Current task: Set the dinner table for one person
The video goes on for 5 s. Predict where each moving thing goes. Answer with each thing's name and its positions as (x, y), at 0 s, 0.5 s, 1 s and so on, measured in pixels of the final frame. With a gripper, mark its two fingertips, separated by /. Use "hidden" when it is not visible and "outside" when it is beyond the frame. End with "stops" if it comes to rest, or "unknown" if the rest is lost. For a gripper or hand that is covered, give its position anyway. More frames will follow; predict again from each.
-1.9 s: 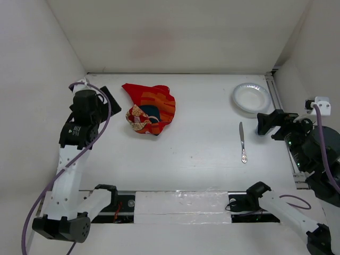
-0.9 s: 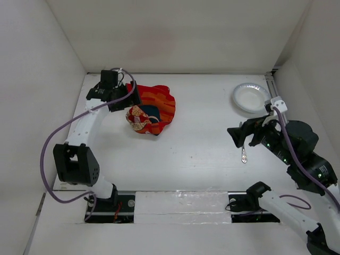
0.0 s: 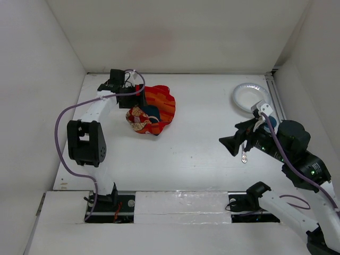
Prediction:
red patterned cloth placemat: (150, 108) (151, 108) (150, 108) (140, 114) (136, 118) (136, 122) (135, 124) (136, 124) (142, 120) (154, 117) (166, 110)
robot's left gripper: (133, 107)/(147, 106) (138, 106)/(141, 106) (136, 103)/(137, 103) (113, 106)/(114, 105) (116, 130)/(116, 129) (117, 131)/(118, 130) (117, 130)/(118, 129) (118, 130)/(119, 129) (112, 76)/(113, 75) (97, 79)/(97, 78) (107, 69)/(107, 68)
robot's right gripper: (219, 137)/(234, 124) (219, 138)/(233, 125) (218, 138)/(233, 125) (191, 126)/(206, 120) (159, 119)/(173, 114) (154, 123)/(166, 121) (156, 116)/(164, 118) (157, 121)/(157, 121) (178, 90)/(178, 90) (232, 67)/(232, 67) (226, 67)/(226, 67)

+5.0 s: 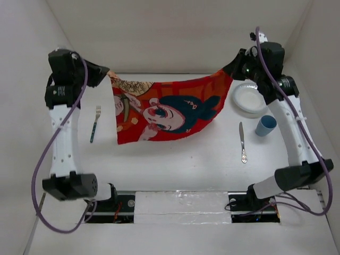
red patterned cloth placemat: (167, 108) (170, 114) (173, 120) (174, 120) (174, 120) (174, 119) (173, 117) stops
robot's left gripper: (107, 69)/(107, 68) (113, 58)/(114, 57) (104, 114)/(115, 99) (120, 109)/(130, 95) (129, 129)/(142, 116) (130, 124)/(143, 114) (128, 120)/(141, 109) (128, 118)/(141, 108) (129, 118)/(142, 107) (128, 113)/(141, 102) (118, 104)/(134, 91)
robot's right gripper: (226, 67)/(226, 67) (226, 57)/(226, 57) (220, 121)/(235, 121) (206, 101)/(223, 102) (193, 110)/(209, 109) (201, 123)/(216, 123) (199, 124)/(214, 124) (198, 122)/(213, 124) (197, 120)/(212, 122) (198, 120)/(213, 122) (223, 93)/(237, 98)

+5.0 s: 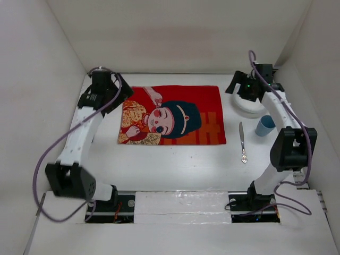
white plate: (251, 98) (251, 98) (251, 98) (250, 98) (248, 97) (250, 95) (245, 85) (194, 94) (171, 103) (172, 108) (173, 110)
robot's left gripper: (116, 105)/(132, 93) (112, 122)/(130, 114) (113, 122)/(131, 114) (114, 122)/(132, 114) (114, 122)/(132, 114) (112, 122)/(130, 114) (111, 122)/(129, 114) (108, 124)/(125, 114) stops
robot's right gripper: (227, 91)/(242, 97) (256, 83)/(269, 92) (265, 97)/(277, 107) (259, 106)/(267, 113) (261, 106)/(264, 109) (265, 96)/(265, 96) (262, 90)/(262, 90) (202, 89)/(202, 89) (187, 101)/(187, 101) (186, 108)/(186, 108) (188, 108)/(188, 109)

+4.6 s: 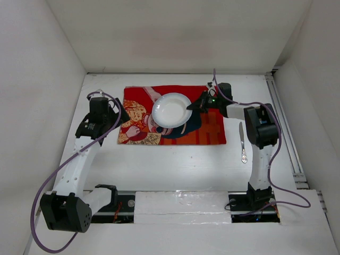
blue cup: hidden hidden (266, 125) (266, 125) (266, 125) (263, 121) (247, 88) (216, 85) (212, 89) stops
robot's right gripper: (187, 108)/(187, 108) (186, 104)/(191, 112) (218, 82)/(234, 87) (275, 105)/(292, 119) (270, 119)/(283, 131) (273, 126)/(273, 127) (263, 89)/(263, 89) (219, 88)/(219, 88) (221, 87)/(221, 87) (213, 86)/(223, 88) (236, 68)/(253, 75)

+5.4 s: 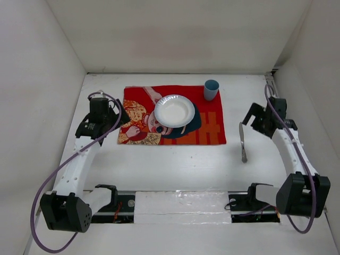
silver knife: (242, 142) (242, 142) (242, 142) (242, 142) (241, 142) (240, 141) (238, 142) (236, 142) (236, 142) (236, 141) (234, 136)
robot's right gripper: (244, 122)/(261, 130) (240, 139)/(254, 148) (236, 141)/(248, 148) (238, 143)/(246, 146) (239, 143)/(243, 145) (240, 144)/(240, 144) (239, 145)/(239, 145) (238, 143)/(240, 144) (232, 146)/(237, 148) (235, 147)/(236, 147) (235, 143)/(236, 144)

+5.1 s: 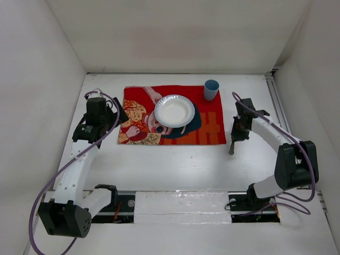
silver knife: (234, 135) (223, 122) (214, 122) stops
robot's left gripper: (107, 124)/(125, 115) (107, 124)/(126, 115) (108, 123)/(126, 114) (108, 123)/(126, 114) (108, 123)/(126, 115) (108, 124)/(126, 115) (96, 129)/(114, 119) (82, 133)/(98, 122) (86, 132)/(102, 124) (90, 128)/(99, 124) (93, 126)/(94, 126)
robot's right gripper: (234, 140)/(235, 140) (221, 128)/(223, 128) (215, 127)/(216, 127) (214, 129)/(215, 129) (213, 128)/(214, 128) (210, 126)/(217, 126) (204, 127)/(211, 126) (192, 144)/(198, 143) (188, 144)/(194, 141) stops

